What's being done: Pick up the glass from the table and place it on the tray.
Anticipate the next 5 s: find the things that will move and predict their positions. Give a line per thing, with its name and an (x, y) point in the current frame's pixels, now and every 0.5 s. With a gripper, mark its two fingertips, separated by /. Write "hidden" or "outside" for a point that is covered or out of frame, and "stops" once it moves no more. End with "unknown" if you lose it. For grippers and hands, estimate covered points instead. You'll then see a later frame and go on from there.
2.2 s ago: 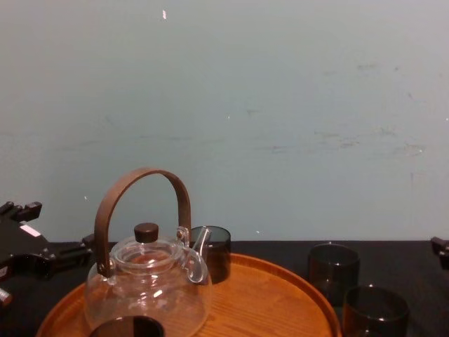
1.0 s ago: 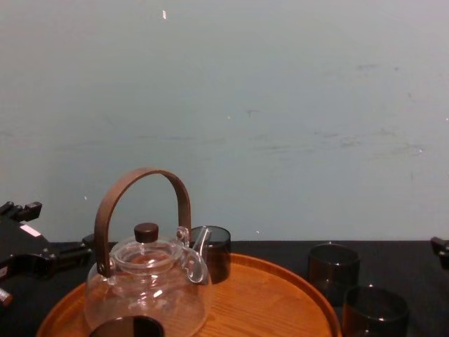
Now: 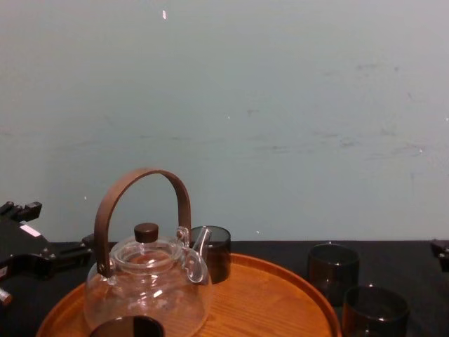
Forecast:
right gripper: (433, 248)/(448, 245) (438, 267)/(448, 263) (444, 296)/(448, 291) (431, 324)/(446, 310) (400, 336)/(441, 305) (380, 333)/(422, 301) (367, 331)/(408, 302) (358, 323)/(399, 296) (349, 318)/(391, 292) (346, 321)/(386, 296) (347, 322)/(384, 297)

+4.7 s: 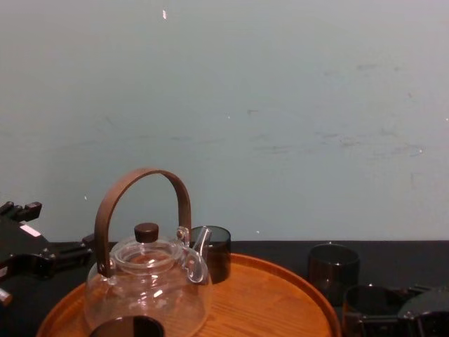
smoky glass cup: (375, 320) (375, 320) (375, 320) (383, 307) (392, 290) (365, 275) (335, 265) (312, 262) (290, 260) (286, 273) (285, 278)
right gripper: (346, 322)/(385, 297) (347, 322)/(384, 298) (347, 322)/(384, 298) (356, 305)/(394, 282) (367, 284)/(406, 262) (341, 269)/(379, 246) (312, 260)/(349, 236) (290, 258)/(327, 235) (267, 256)/(305, 234) (262, 270)/(300, 246) (261, 275)/(298, 251)

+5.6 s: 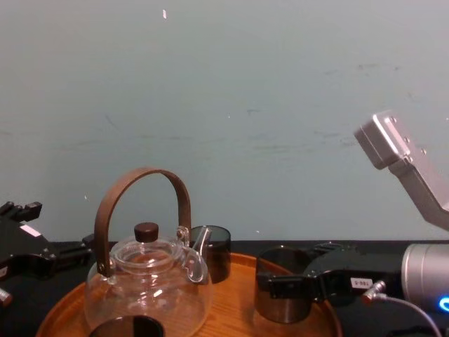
smoky glass cup: (283, 284) (283, 291) (282, 297) stops
right gripper: (259, 281)/(296, 256) (258, 281)/(297, 256) (258, 281)/(299, 255) (257, 282)/(299, 255) (273, 280)/(315, 254) (313, 278)/(354, 253) (353, 275)/(393, 252) (375, 276)/(415, 256) (366, 271)/(406, 253) (348, 269)/(389, 252) (331, 268)/(373, 250)

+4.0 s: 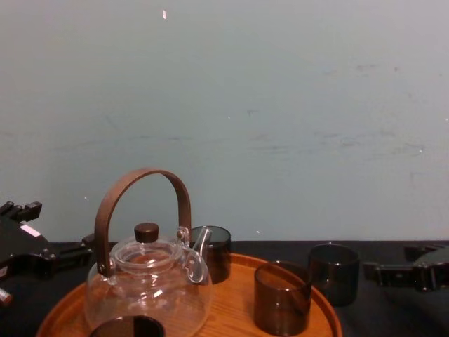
smoky glass cup: (333, 275) (333, 275) (333, 275) (331, 274) (328, 272) (328, 271) (328, 271) (328, 271) (328, 271) (329, 269) (333, 265)
right gripper: (366, 271)/(406, 253) (348, 269)/(389, 252) (331, 268)/(373, 250) (315, 265)/(356, 249) (312, 264)/(353, 249) (310, 261)/(351, 246) (309, 260)/(348, 245) (308, 263)/(346, 247) (309, 262)/(345, 247) (310, 260)/(347, 246) (314, 255)/(351, 242)

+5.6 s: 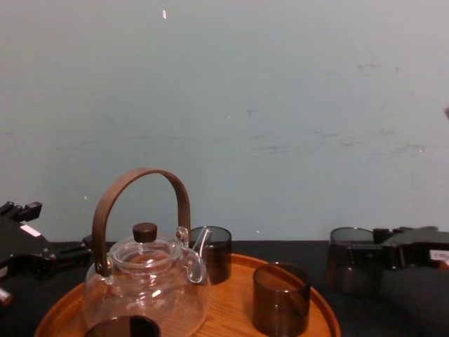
smoky glass cup: (355, 261) (375, 282) (362, 291) (334, 298) (293, 304) (256, 310) (239, 318) (232, 326) (231, 332) stops
right gripper: (336, 252)/(375, 236) (358, 272)/(396, 253) (346, 280)/(380, 255) (320, 290)/(351, 259) (276, 299)/(309, 264) (237, 303)/(271, 267) (217, 311)/(253, 276) (210, 319)/(246, 285) (208, 329)/(245, 295) (209, 333)/(246, 299) (210, 335)/(247, 301)

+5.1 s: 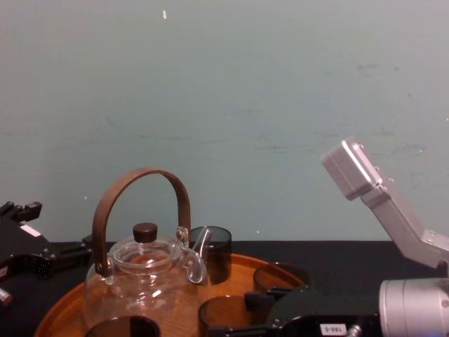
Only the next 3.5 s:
right gripper: (210, 335)/(247, 301) (210, 336)/(249, 303) (216, 336)/(254, 302) (247, 336)/(282, 301) (305, 330)/(337, 296) (357, 290)/(386, 260) (377, 231)/(420, 218) (380, 225)/(428, 215)

